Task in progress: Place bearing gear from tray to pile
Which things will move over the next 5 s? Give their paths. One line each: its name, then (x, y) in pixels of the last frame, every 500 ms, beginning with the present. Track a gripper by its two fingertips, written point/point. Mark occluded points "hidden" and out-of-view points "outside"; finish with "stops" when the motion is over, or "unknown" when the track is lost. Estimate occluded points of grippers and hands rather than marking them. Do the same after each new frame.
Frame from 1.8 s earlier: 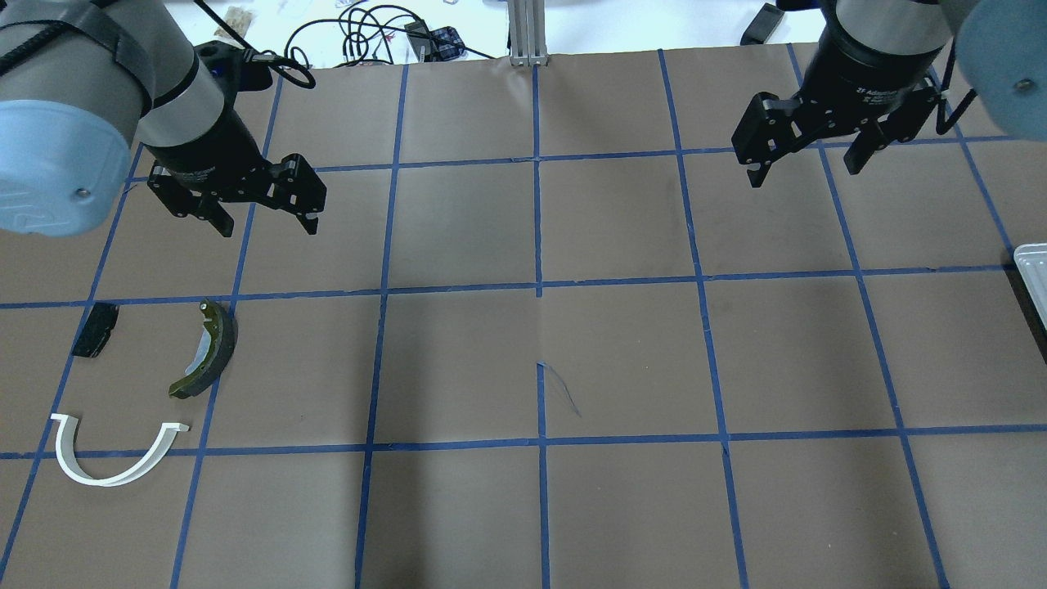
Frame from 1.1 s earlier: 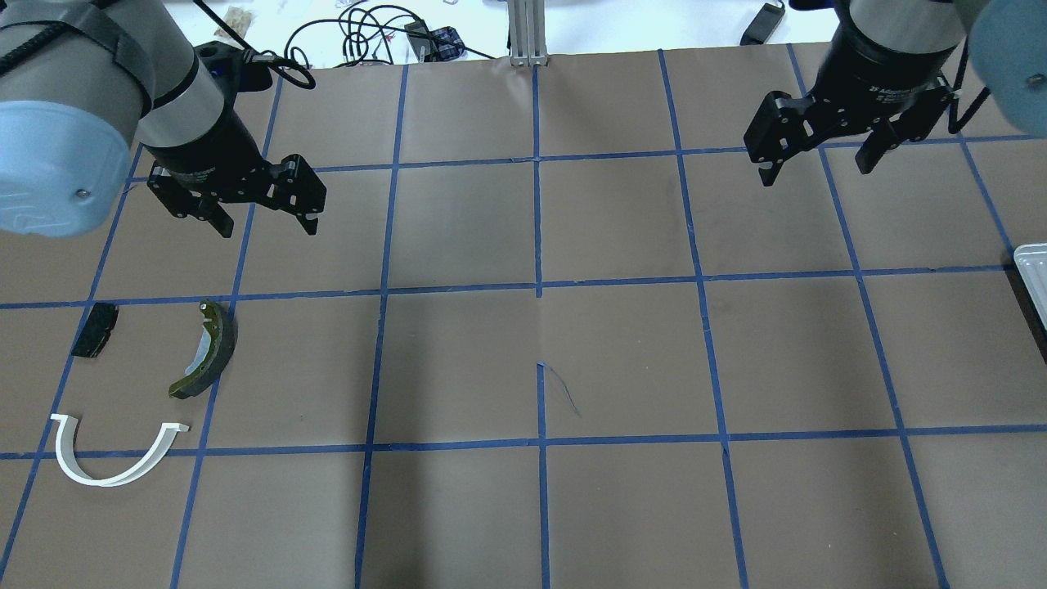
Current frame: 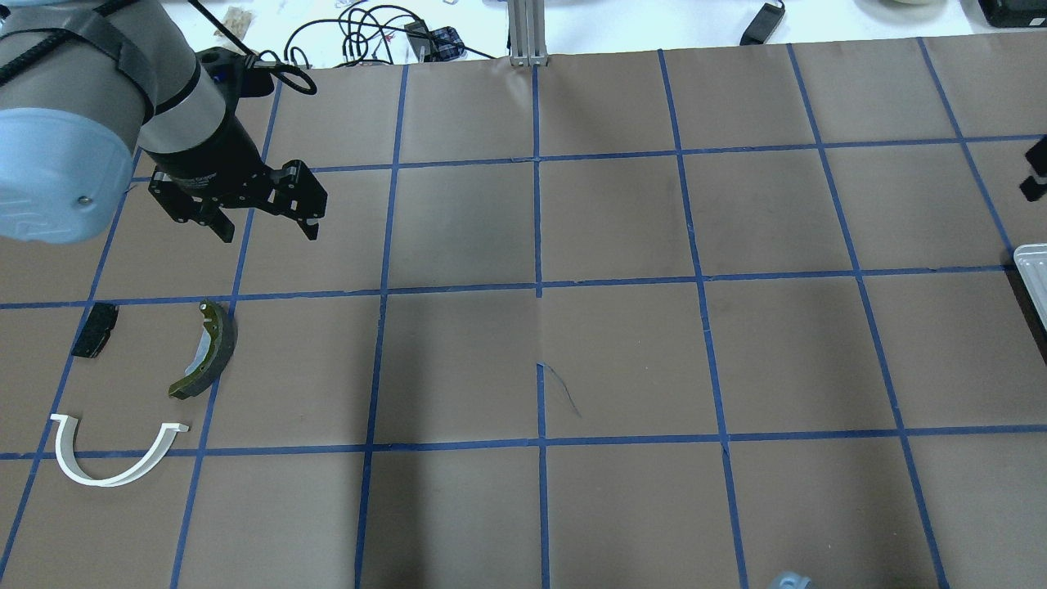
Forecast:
small black bearing gear: hidden hidden hidden hidden hidden hidden hidden hidden hidden (968, 237) (747, 230)
robot's right gripper: (1036, 187)/outside outside outside outside outside outside outside outside outside (978, 236)/(993, 234) (741, 214)/(757, 213)

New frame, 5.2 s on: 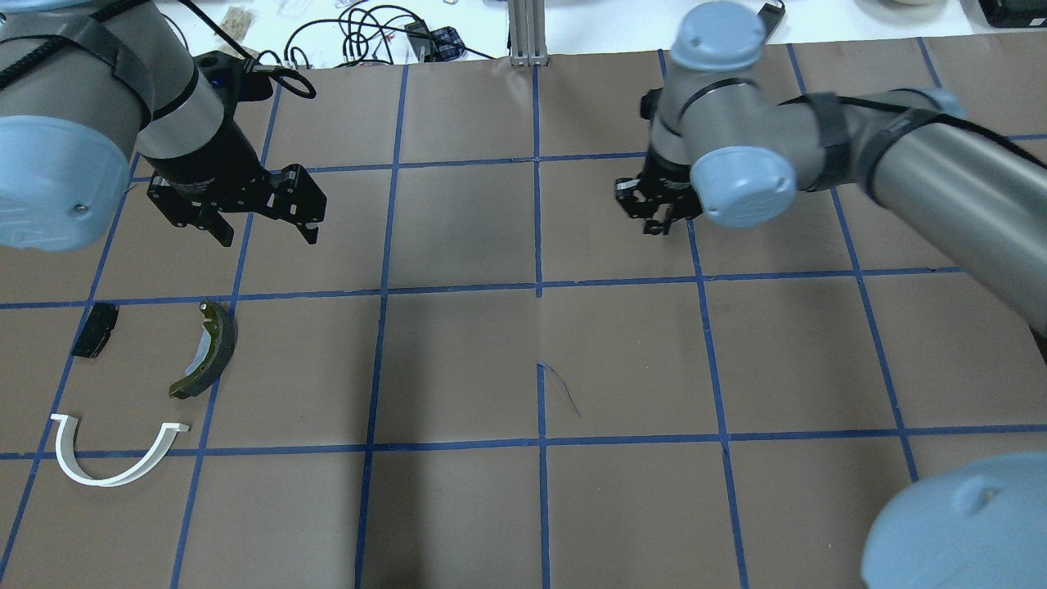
small black bearing gear: (656, 227) (538, 284) (494, 309) (494, 311) (494, 311) (494, 311) (494, 311) (493, 310) (488, 306) (454, 280) (328, 246)
robot's left gripper: (235, 240)/(312, 237) (235, 240)/(312, 238) (240, 243)/(316, 240) (273, 251)/(344, 248) (384, 280)/(448, 280) (441, 295)/(500, 297) (460, 305)/(507, 307) (469, 308)/(511, 310) (482, 310)/(501, 311) (450, 280)/(465, 281) (331, 231)/(346, 232)
robot's right gripper: (654, 232)/(669, 232) (516, 301)/(531, 300) (510, 289)/(545, 289) (671, 213)/(733, 210) (893, 199)/(960, 191) outside outside outside outside outside outside

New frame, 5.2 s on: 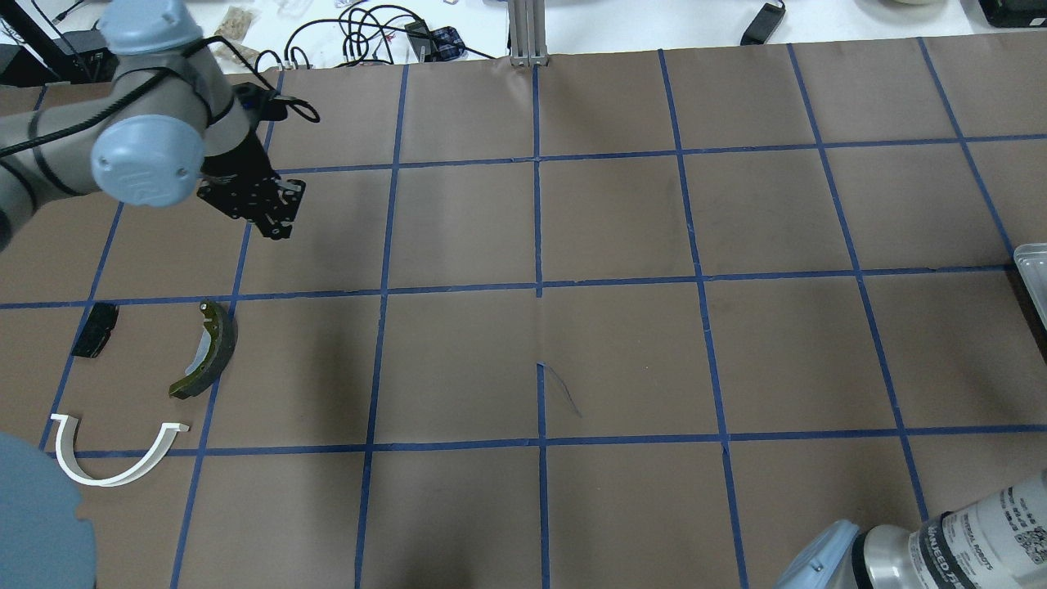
small black bearing gear: (277, 232) (181, 285) (150, 322) (158, 340) (165, 346) (167, 349) (167, 349) (167, 349) (167, 349) hidden hidden
small black bearing gear: hidden hidden (775, 198) (654, 229) (529, 278) (496, 297) stops
robot's left gripper: (271, 233)/(287, 234) (162, 285)/(177, 284) (143, 330)/(158, 329) (154, 342)/(169, 340) (157, 345)/(172, 343) (130, 334)/(181, 328) (139, 265)/(201, 258) (288, 220)/(352, 216) (406, 244)/(467, 247) (452, 275)/(509, 275) (474, 288)/(525, 290)
robot's right gripper: outside outside (896, 206)/(910, 204) (643, 229)/(657, 230) (514, 294)/(528, 296) (512, 262)/(550, 268) (669, 176)/(737, 174) (766, 149)/(851, 144) (764, 156)/(852, 145) (755, 155)/(841, 142) (735, 152)/(821, 144)

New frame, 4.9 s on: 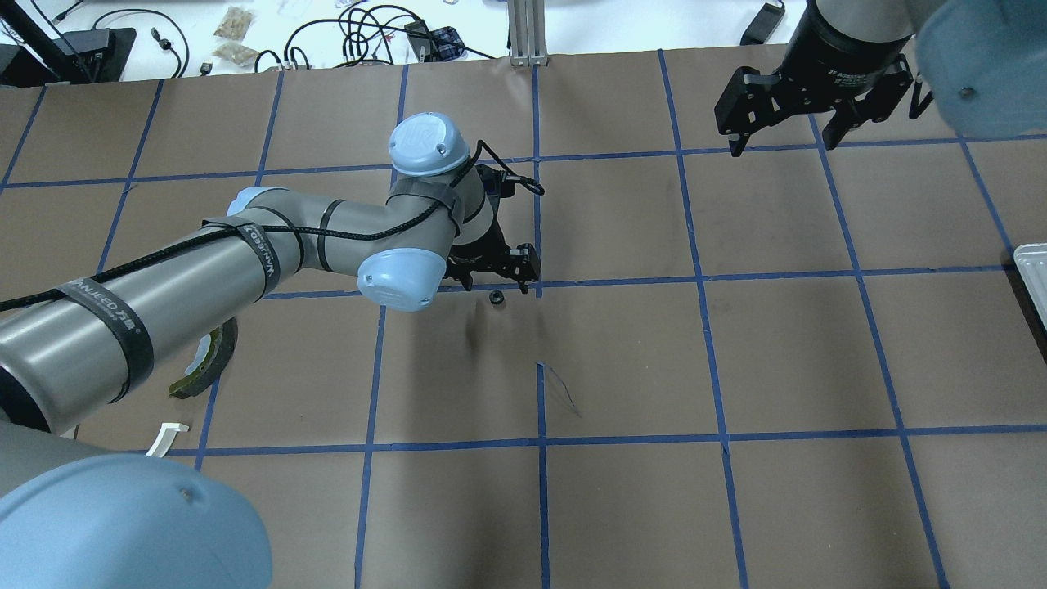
small black bearing gear: (496, 298) (496, 298) (496, 298) (499, 298) (472, 268) (344, 216) (215, 223) (184, 264) (153, 306) (132, 340) (142, 349)
robot's left gripper: (472, 286)/(523, 288) (486, 294)/(520, 296) (486, 297)/(517, 299) (492, 297)/(510, 298) (475, 271)/(489, 271) (343, 206)/(358, 204) (172, 230)/(186, 229) (107, 292)/(121, 290) (127, 326)/(140, 324) (129, 342)/(142, 340) (138, 352)/(151, 350)

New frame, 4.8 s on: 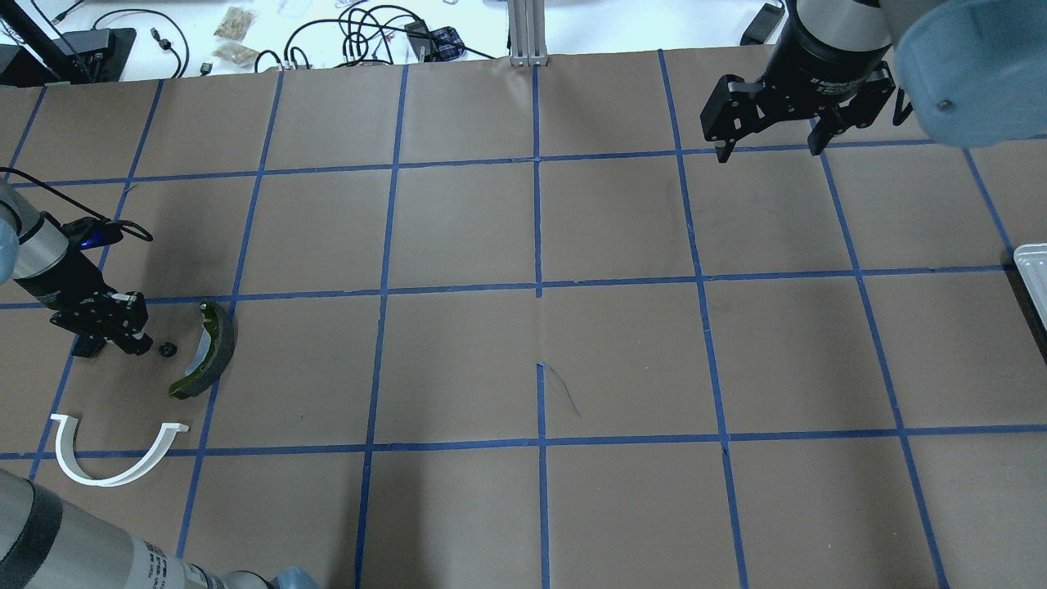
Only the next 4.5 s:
robot's left gripper: (135, 349)/(148, 347) (140, 353)/(153, 351) (141, 355)/(154, 353) (137, 353)/(154, 351) (115, 326)/(146, 321) (98, 223)/(162, 220) (178, 167)/(250, 169) (230, 176)/(306, 178) (241, 198)/(319, 202) (231, 209)/(309, 212)

